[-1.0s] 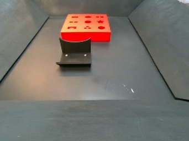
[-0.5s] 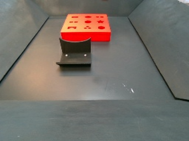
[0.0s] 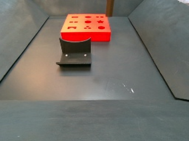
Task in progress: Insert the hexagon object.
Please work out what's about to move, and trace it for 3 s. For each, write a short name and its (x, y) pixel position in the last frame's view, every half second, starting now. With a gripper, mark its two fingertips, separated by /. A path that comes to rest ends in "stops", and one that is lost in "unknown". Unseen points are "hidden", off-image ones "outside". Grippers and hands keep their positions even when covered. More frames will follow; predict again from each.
brown hexagonal peg: (110, 6) (106, 7) (105, 11) (103, 15) (102, 18) (102, 22) (102, 25)
robot gripper: outside (102, 2)/(112, 2) (101, 8)/(110, 9) (99, 12)/(108, 13) (98, 15)/(107, 16) (98, 19)/(107, 20) (98, 23)/(106, 23)

